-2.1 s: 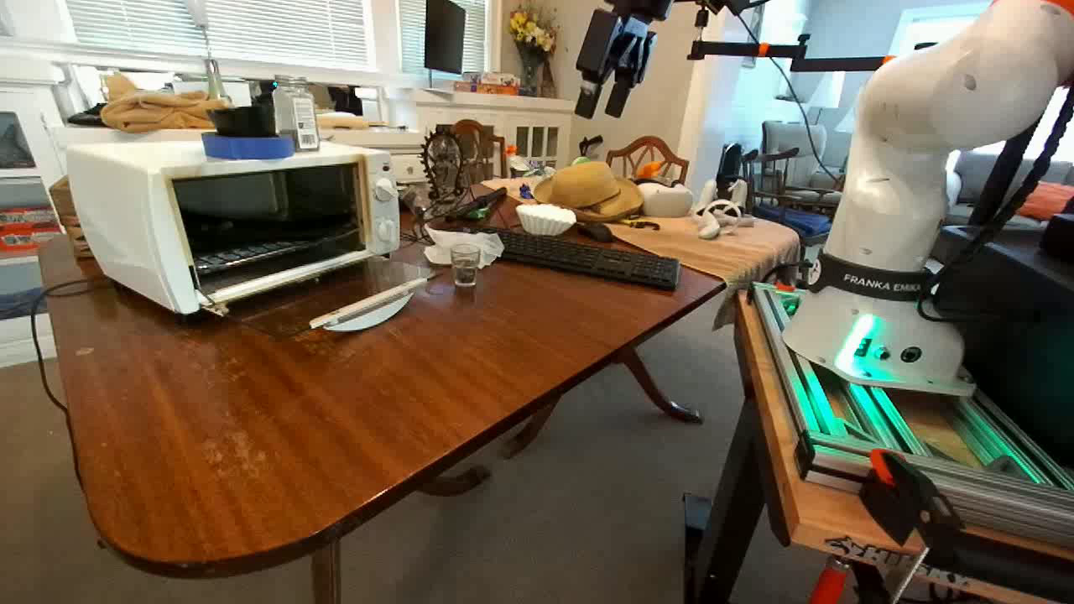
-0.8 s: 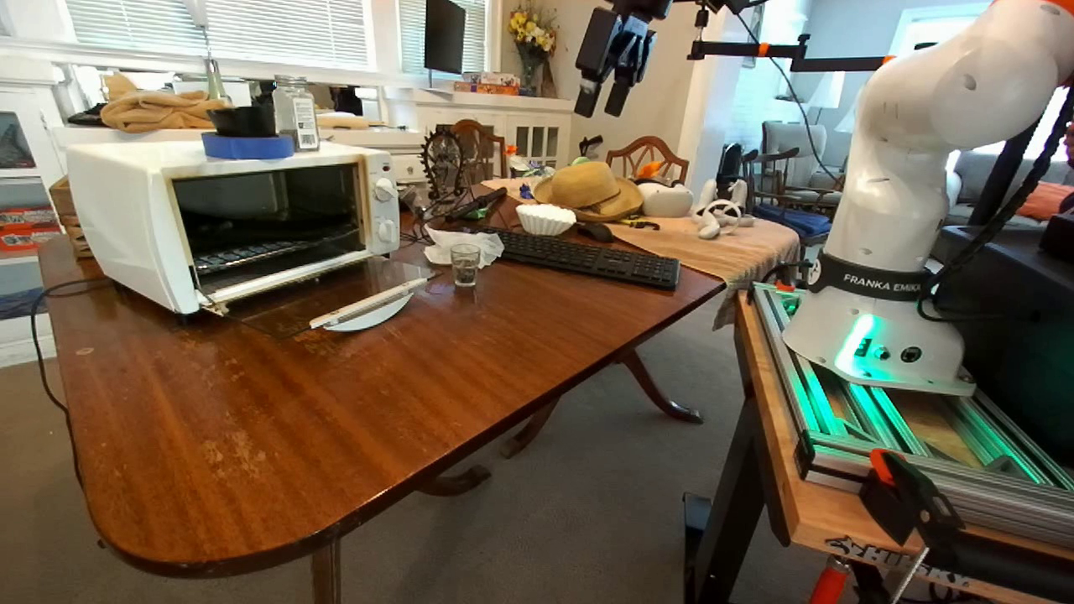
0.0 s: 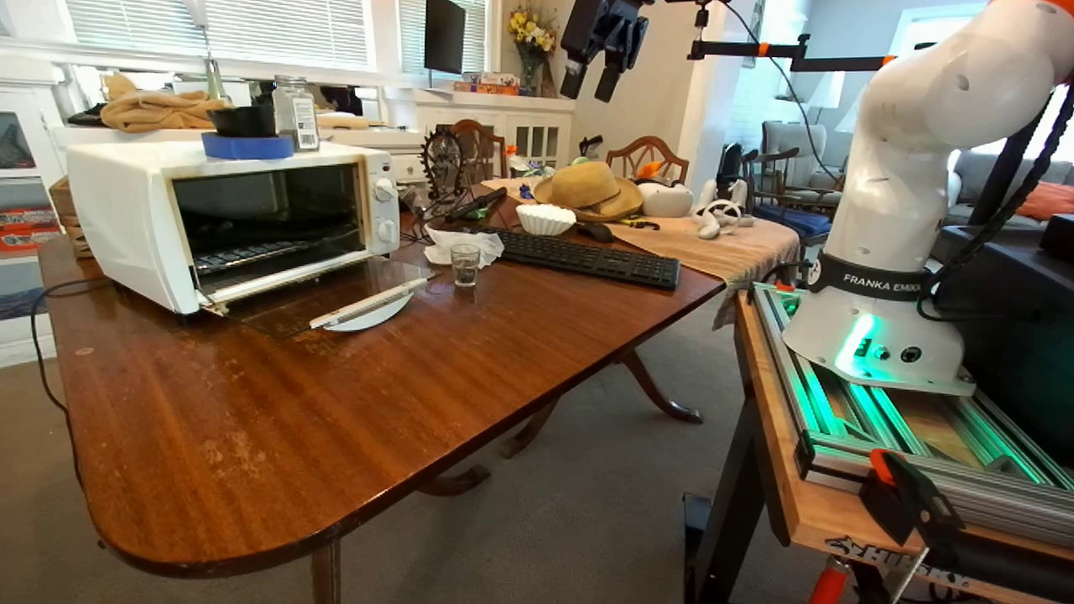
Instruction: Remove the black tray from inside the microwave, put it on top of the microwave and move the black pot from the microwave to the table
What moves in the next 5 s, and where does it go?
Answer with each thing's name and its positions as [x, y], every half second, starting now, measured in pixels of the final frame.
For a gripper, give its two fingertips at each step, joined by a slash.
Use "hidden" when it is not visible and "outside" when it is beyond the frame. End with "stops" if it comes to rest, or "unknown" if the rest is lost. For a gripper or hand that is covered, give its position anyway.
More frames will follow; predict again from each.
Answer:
gripper: [600, 101]/[570, 99] [598, 101]/[568, 99] [598, 101]/[568, 99] [584, 100]/[540, 92] [540, 101]/[485, 91] [517, 125]/[463, 137] [530, 130]/[491, 160] [530, 118]/[498, 154] [477, 100]/[458, 143] [381, 117]/[374, 168] [368, 150]/[361, 202]

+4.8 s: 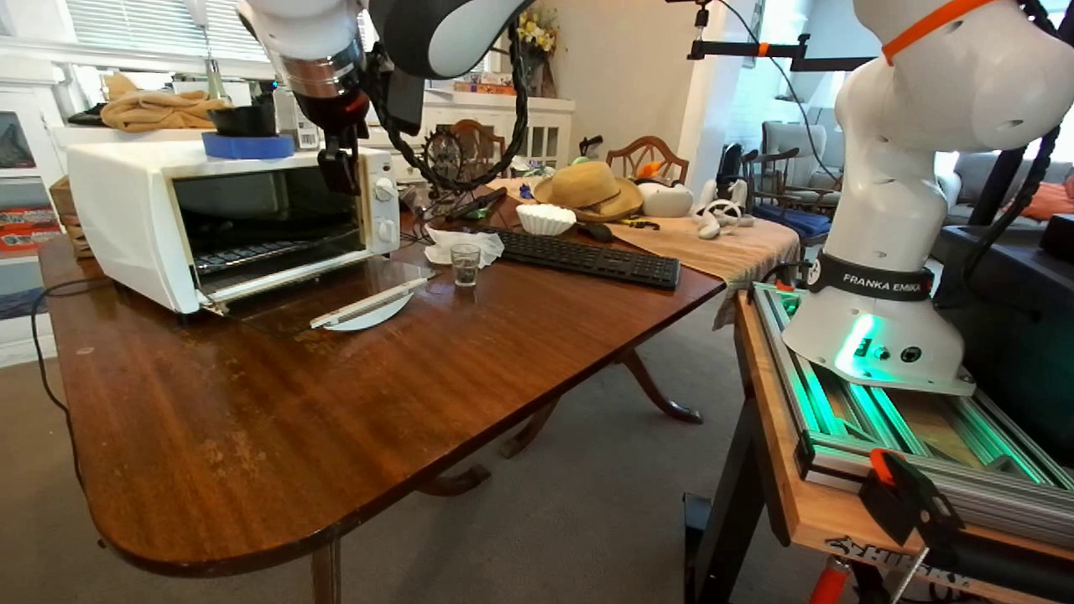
gripper: [359, 136]/[352, 189] [379, 165]/[371, 215] [377, 169]/[370, 219] [350, 183]/[347, 232] [306, 196]/[306, 249] [320, 207]/[327, 260] [318, 198]/[326, 250] [322, 208]/[331, 260] [332, 198]/[343, 250] [345, 202]/[352, 238] [346, 198]/[353, 231]

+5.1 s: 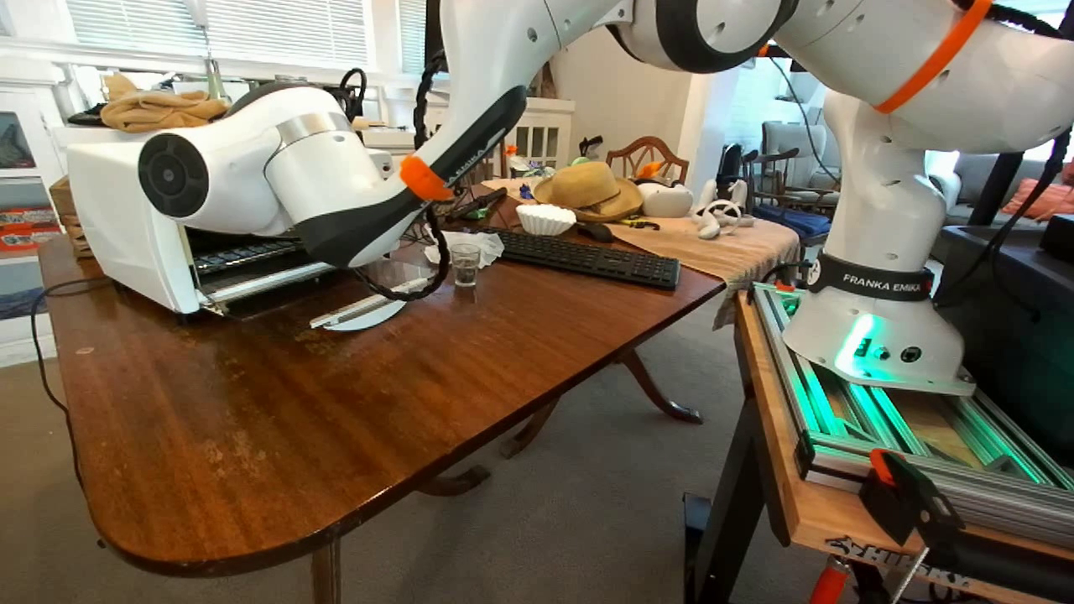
gripper: [345, 197]/[352, 229] [345, 208]/[347, 220] [343, 218]/[344, 224] [345, 220]/[347, 226] [366, 217]/[367, 223] [367, 218]/[369, 224] [383, 238]/[385, 244] [444, 257]/[446, 264] [501, 264]/[502, 271] [532, 235]/[533, 243] [547, 194]/[547, 201]

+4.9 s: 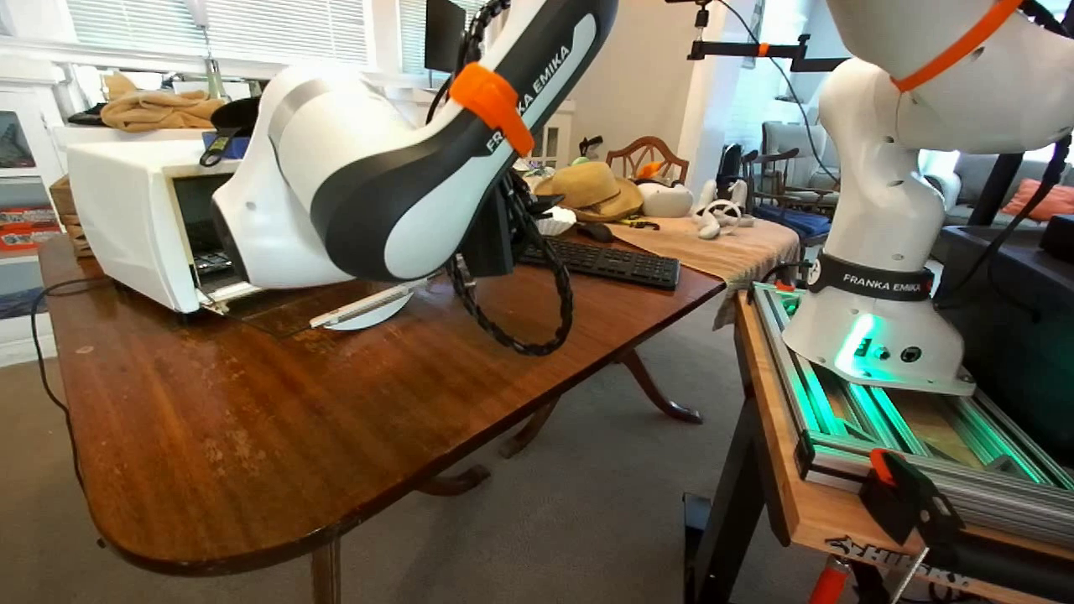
black tray: hidden hidden hidden hidden hidden [430, 104] [419, 95] [399, 85] [377, 93] [363, 104] hidden
gripper: [545, 205]/[546, 212] [539, 164]/[539, 170] [522, 152]/[522, 159] [521, 155]/[520, 161] [522, 152]/[522, 159] [521, 121]/[522, 126] [511, 82]/[512, 88] [488, 73]/[490, 78] [464, 81]/[466, 87] [442, 92]/[444, 97] [429, 99]/[431, 105]

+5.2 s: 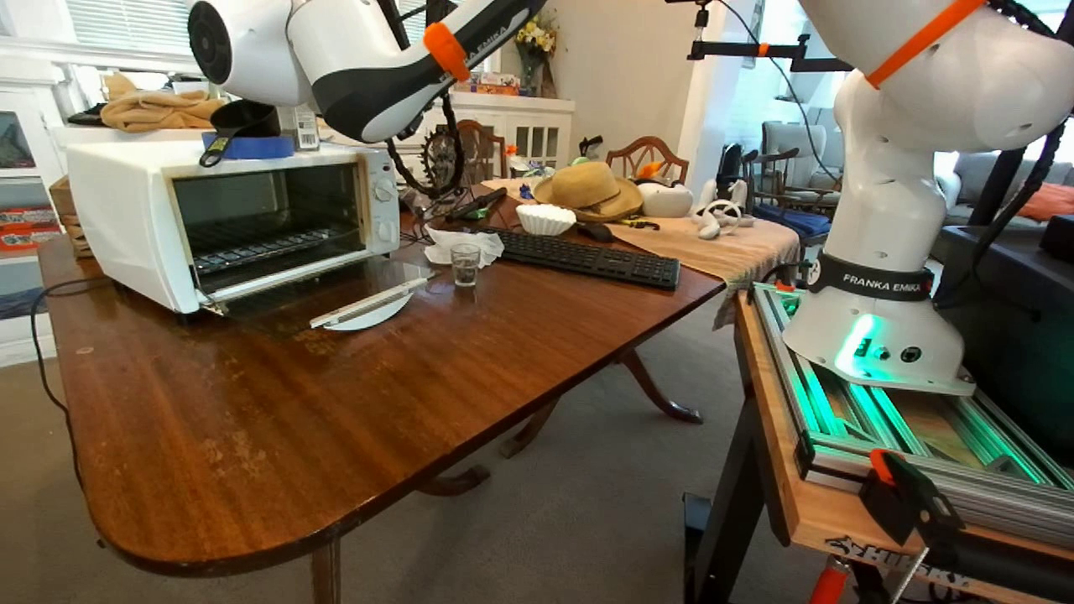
gripper: [423, 98]/[425, 104] [409, 103]/[412, 109] [402, 113]/[404, 119] [394, 114]/[396, 119] [388, 114]/[390, 119] [384, 112]/[389, 124] [373, 98]/[391, 141] [366, 90]/[388, 144] [337, 83]/[359, 143] [323, 81]/[331, 148] [288, 80]/[277, 146]

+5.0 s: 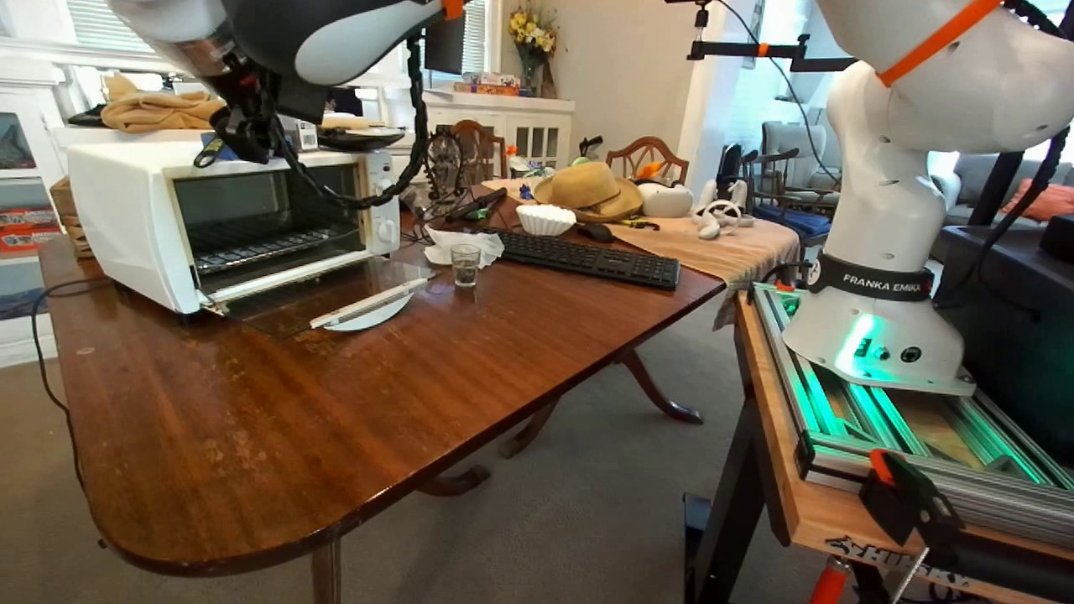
gripper: [288, 80]/[277, 146] [281, 84]/[280, 143] [258, 80]/[269, 143] [252, 68]/[265, 133] [254, 64]/[274, 128] [273, 59]/[308, 116] [307, 64]/[352, 110] [305, 48]/[350, 97] [295, 64]/[345, 107] [285, 60]/[338, 97] [261, 58]/[320, 90]

